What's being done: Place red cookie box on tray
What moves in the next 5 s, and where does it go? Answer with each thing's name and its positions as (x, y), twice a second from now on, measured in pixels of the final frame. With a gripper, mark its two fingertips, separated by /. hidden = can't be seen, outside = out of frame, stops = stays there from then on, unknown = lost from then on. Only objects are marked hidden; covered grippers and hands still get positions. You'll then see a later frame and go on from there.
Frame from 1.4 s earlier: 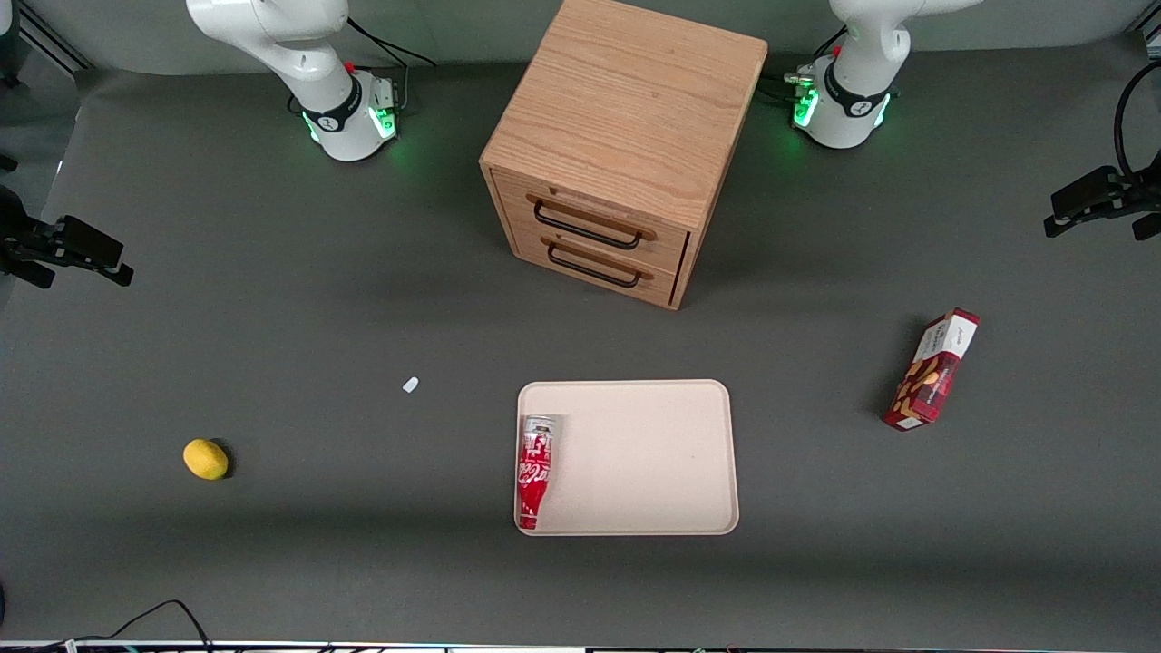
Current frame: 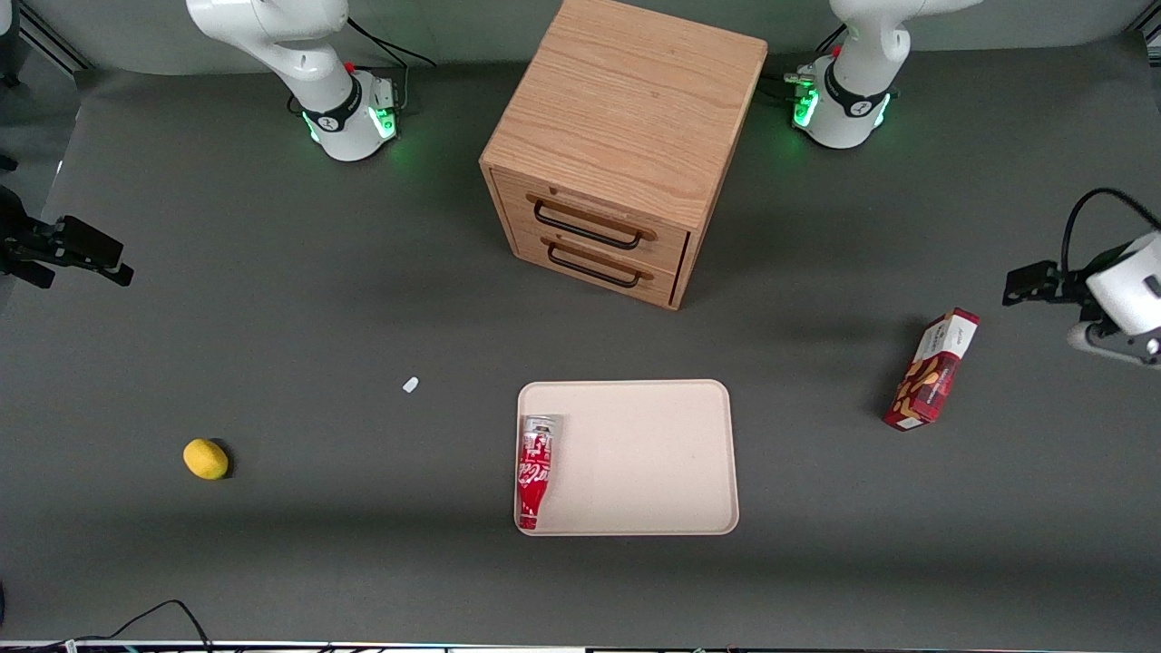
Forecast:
red cookie box: (932, 370) (932, 370) (932, 370) (932, 370) (934, 372) (936, 372) (932, 372) (908, 379) (833, 403) (758, 427) (717, 441)
gripper: (1007, 298)/(1078, 315) (967, 351)/(1024, 380) (929, 368)/(978, 396) (921, 364)/(968, 391) (924, 368)/(949, 382) (932, 373)/(940, 377) (964, 377)/(971, 381) (874, 376)/(883, 378) (771, 421)/(779, 422) (722, 446)/(730, 446) (713, 445)/(720, 445)

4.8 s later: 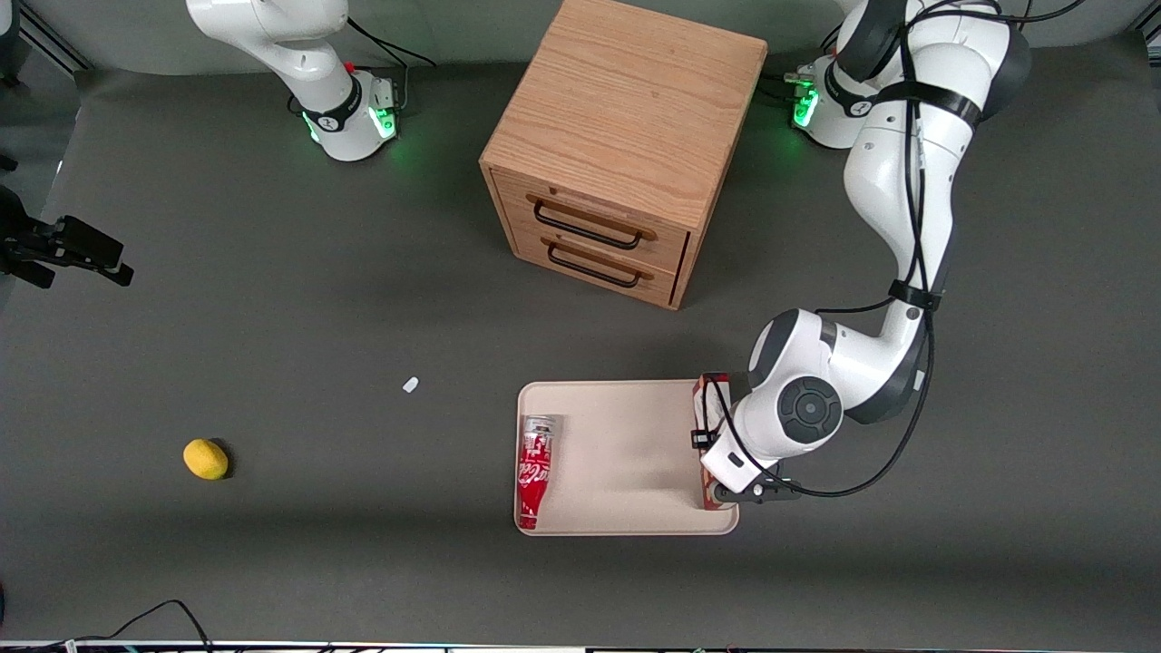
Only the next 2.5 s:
gripper: (713, 444)/(720, 444) (711, 446)/(730, 446) (698, 457)/(751, 454) (753, 462)/(812, 455) (902, 391)/(969, 377) (1016, 288)/(1094, 282)

